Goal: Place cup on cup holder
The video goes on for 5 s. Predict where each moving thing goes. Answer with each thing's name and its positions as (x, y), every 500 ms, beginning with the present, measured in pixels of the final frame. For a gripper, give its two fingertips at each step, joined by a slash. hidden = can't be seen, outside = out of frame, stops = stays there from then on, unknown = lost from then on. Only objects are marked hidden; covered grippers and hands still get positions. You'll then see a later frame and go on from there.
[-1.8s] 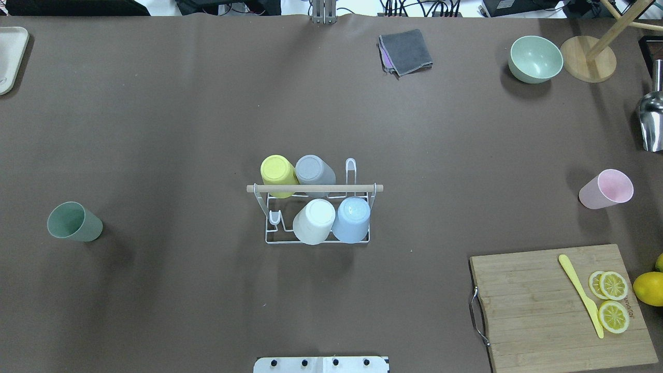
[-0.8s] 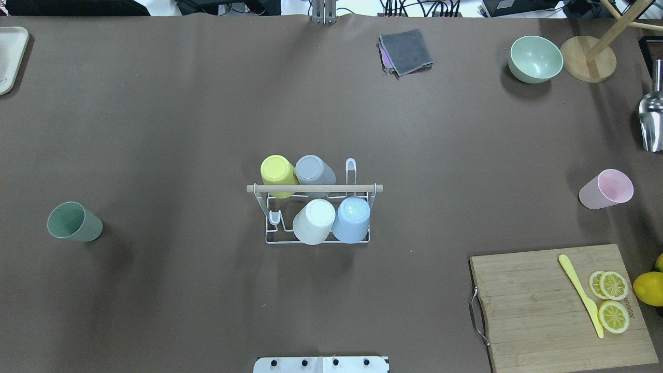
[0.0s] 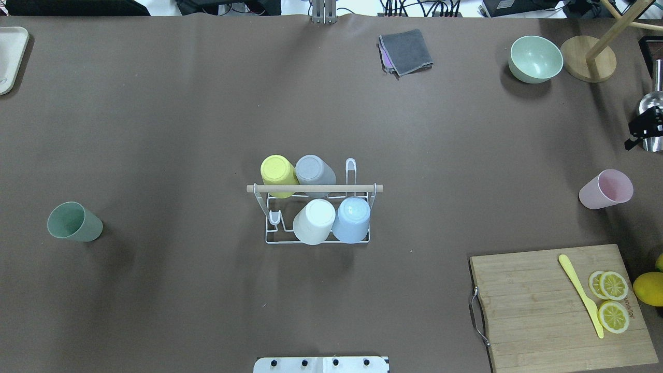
robot's left gripper: outside outside outside (7, 118)/(52, 122) (45, 154)/(88, 160) (47, 179)/(91, 184) (53, 191)/(94, 195) (63, 193)/(102, 194) (63, 199)/(103, 198) (64, 206)/(104, 204) (66, 212)/(105, 209)
robot's right gripper: (626, 148)/outside (599, 153)/(640, 161) (589, 164)/(627, 166) (595, 170)/(632, 168) (594, 165)/(632, 164) (590, 157)/(628, 157) (585, 158)/(623, 158) (581, 165)/(619, 164) (578, 168)/(615, 166) (580, 173)/(617, 172) (580, 180)/(617, 179)

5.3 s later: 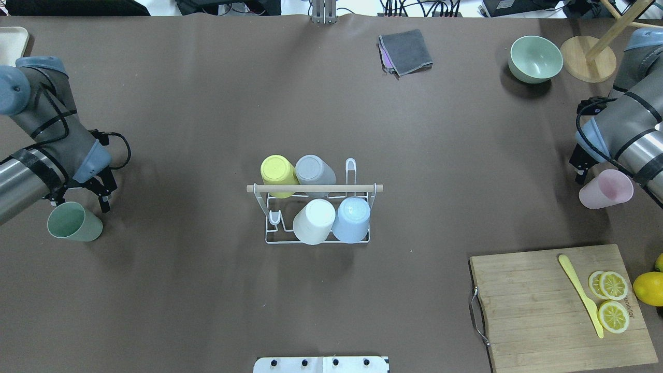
green cup: (75, 222) (75, 222) (75, 222) (78, 223) (76, 222) (64, 211) (48, 200) (23, 178) hidden hidden (70, 67)
pink cup: (606, 189) (606, 189) (606, 189) (606, 191) (608, 193) (615, 187) (619, 169) (592, 148) (574, 134) (558, 117) (543, 101)
robot's left gripper: (67, 215)/(106, 212) (69, 219)/(108, 215) (68, 221)/(107, 217) (70, 223)/(106, 219) (72, 224)/(100, 221) (61, 215)/(89, 211) (48, 200)/(77, 202) (21, 168)/(47, 180) (14, 113)/(39, 131) (25, 70)/(51, 89) (66, 49)/(92, 67)
robot's right gripper: (579, 183)/(616, 182) (579, 191)/(615, 189) (580, 196)/(616, 194) (577, 202)/(611, 200) (581, 206)/(607, 204) (587, 199)/(613, 198) (591, 179)/(614, 178) (561, 155)/(580, 156) (543, 137)/(558, 142) (524, 115)/(534, 126) (516, 92)/(519, 108)

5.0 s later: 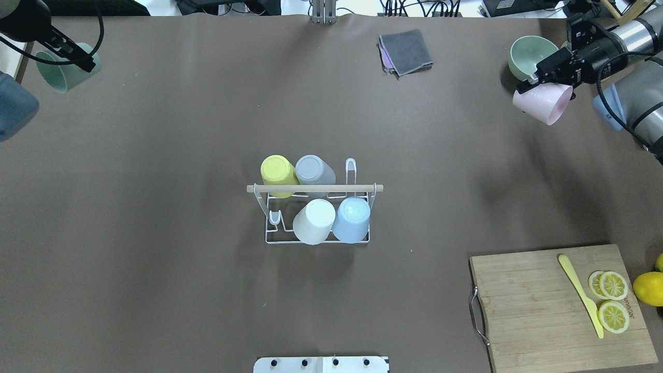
green cup: (67, 67) (125, 64) (132, 80) (133, 100) (128, 106) (125, 109) stops
pink cup: (543, 100) (540, 103) (532, 109) (524, 116) (509, 117) (489, 122) (467, 124) (440, 115) (418, 120) (392, 131) (367, 151)
robot's left gripper: (64, 49)/(90, 67) (122, 47)/(146, 62) (135, 63)/(158, 76) (127, 84)/(151, 96) (120, 95)/(144, 105) stops
robot's right gripper: (516, 93)/(519, 109) (518, 92)/(513, 106) (521, 94)/(507, 103) (511, 105)/(492, 110) (518, 101)/(492, 101) (497, 114)/(471, 107) (464, 124)/(440, 111) (438, 116)/(417, 99) (415, 124)/(395, 105) (390, 136)/(370, 115) (366, 160)/(344, 137)

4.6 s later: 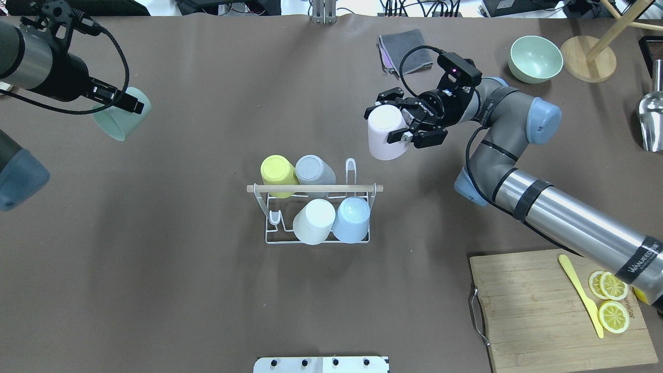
green cup: (122, 113) (122, 113) (122, 113) (123, 113) (124, 113) (124, 113) (133, 105) (150, 89) (165, 69) (212, 79) (235, 122)
pink cup: (388, 133) (364, 153) (354, 161) (350, 163) (352, 164) (354, 176) stops
robot's left gripper: (117, 98)/(141, 108) (117, 98)/(141, 108) (117, 98)/(141, 108) (118, 98)/(142, 108) (118, 98)/(142, 109) (119, 98)/(143, 108) (127, 90)/(151, 102) (144, 72)/(166, 87) (158, 52)/(178, 68) (204, 60)/(225, 79) (224, 95)/(246, 118)
robot's right gripper: (386, 140)/(366, 117) (364, 162)/(342, 139) (353, 171)/(332, 147) (350, 174)/(329, 149) (350, 173)/(330, 148) (365, 161)/(339, 127) (389, 145)/(364, 115) (426, 152)/(398, 125) (482, 133)/(444, 124) (513, 83)/(491, 108) (487, 110)/(493, 137)

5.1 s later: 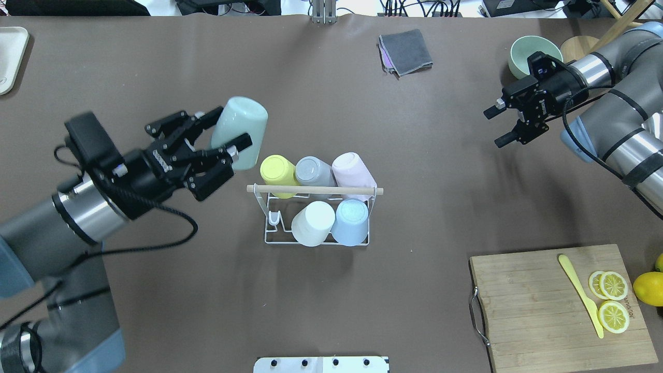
green cup: (239, 133) (237, 170) (244, 181) (257, 183) (263, 185) (270, 195) (275, 199) (278, 204) (278, 205) (276, 204) (276, 210)
robot's left gripper: (227, 112)/(249, 136) (225, 152)/(250, 178) (228, 164)/(255, 187) (243, 166)/(269, 189) (251, 169)/(277, 192) (259, 178)/(284, 201) (263, 181)/(288, 204) (266, 189)/(291, 212) stops
robot's right gripper: (484, 120)/(494, 145) (488, 147)/(506, 167) (516, 164)/(543, 176) (559, 175)/(590, 177) (597, 200)/(625, 193) (639, 220)/outside outside outside outside outside outside

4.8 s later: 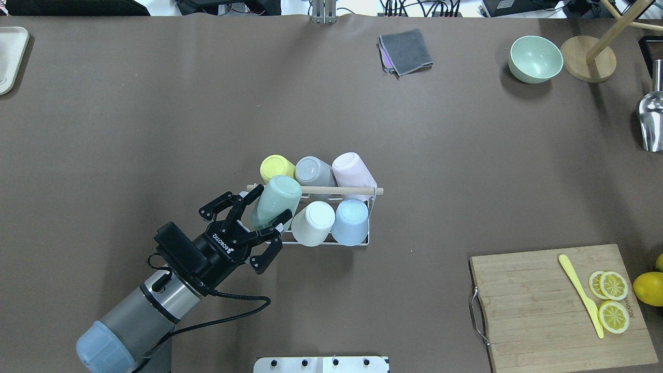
green cup: (276, 203) (276, 224) stops
robot's left gripper: (265, 187)/(290, 210) (257, 185)/(290, 216) (250, 175)/(286, 208) (235, 127)/(275, 160) (217, 65)/(256, 99) (174, 56)/(210, 85) (101, 79)/(138, 103) (6, 99)/(51, 112) outside outside outside

